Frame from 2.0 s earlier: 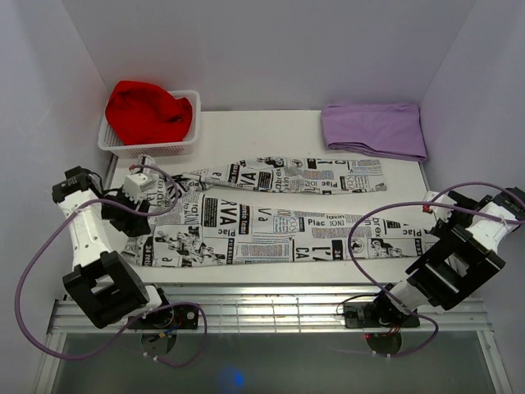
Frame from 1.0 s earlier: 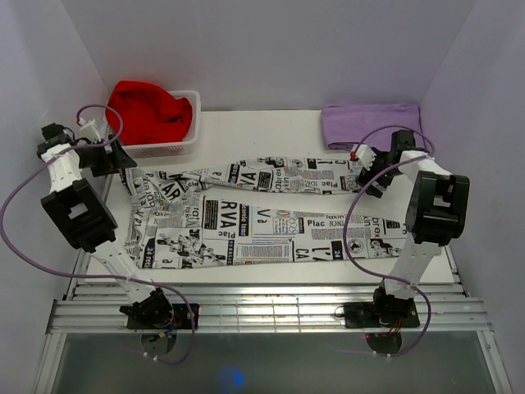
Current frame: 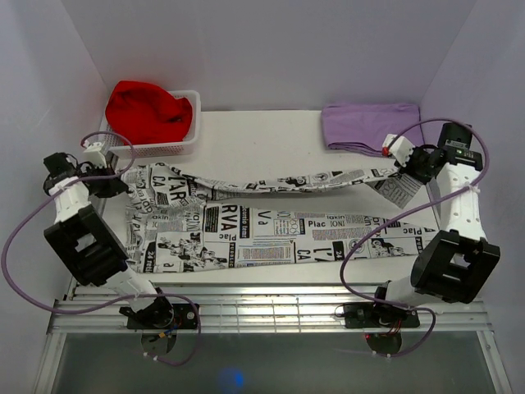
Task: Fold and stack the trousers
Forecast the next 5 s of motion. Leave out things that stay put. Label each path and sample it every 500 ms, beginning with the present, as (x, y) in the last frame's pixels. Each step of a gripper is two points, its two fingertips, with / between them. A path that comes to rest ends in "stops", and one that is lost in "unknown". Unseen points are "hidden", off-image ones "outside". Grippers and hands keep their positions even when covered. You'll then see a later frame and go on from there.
robot's left gripper: (127, 187)/(127, 187) (119, 180)/(119, 180) (107, 154)/(122, 154) (132, 214)/(142, 215) (124, 245)/(128, 246) (115, 206)/(127, 210) (125, 187)/(137, 188) (141, 187)/(152, 190) (154, 179)/(164, 184) stops
robot's right gripper: (407, 172)/(407, 172) (414, 159)/(414, 159) (395, 166)/(412, 151) (392, 229)/(404, 215) (394, 245)/(399, 238) (388, 183)/(393, 176) (370, 188)/(370, 187) (394, 210)/(402, 202) (404, 246)/(414, 242) (400, 251)/(400, 251) (392, 258)/(401, 244)

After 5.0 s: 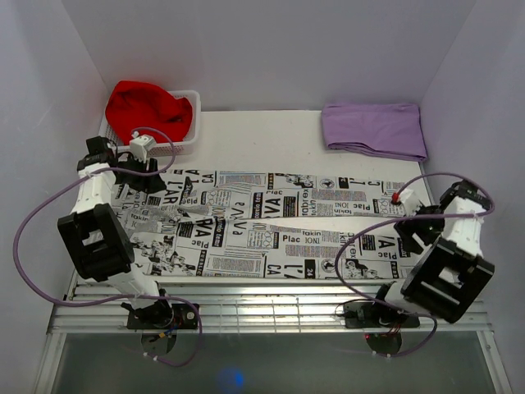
robot's left gripper: (156, 182)/(167, 187) (129, 194)/(140, 195) (117, 182)/(128, 182) (135, 169)/(143, 169) (132, 160)/(140, 164) (138, 179)/(141, 182) (139, 187)/(141, 189) (139, 187)/(140, 189) (138, 184)/(140, 185) (123, 165)/(125, 167) (105, 202)/(108, 204)
robot's right gripper: (403, 250)/(415, 235) (401, 252)/(403, 251) (413, 228)/(417, 226) (401, 191)/(408, 187) (385, 183)/(399, 171) (391, 179)/(402, 164) (393, 168)/(404, 153) (385, 176)/(389, 167) (391, 174)/(391, 174) (406, 157)/(406, 157) (428, 199)/(428, 199)

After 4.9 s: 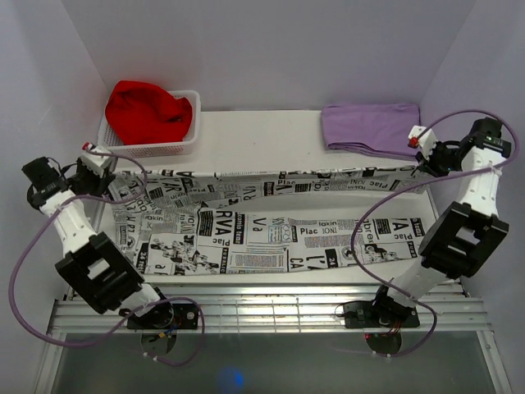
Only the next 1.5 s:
newspaper-print trousers: (260, 221) (259, 241) stops
robot's left gripper: (112, 173)/(114, 175) (126, 259)/(128, 260) (99, 236)/(118, 253) (146, 232)/(158, 238)
robot's right gripper: (419, 168)/(419, 168) (408, 257)/(408, 257) (432, 233)/(446, 212) (394, 244)/(401, 236)

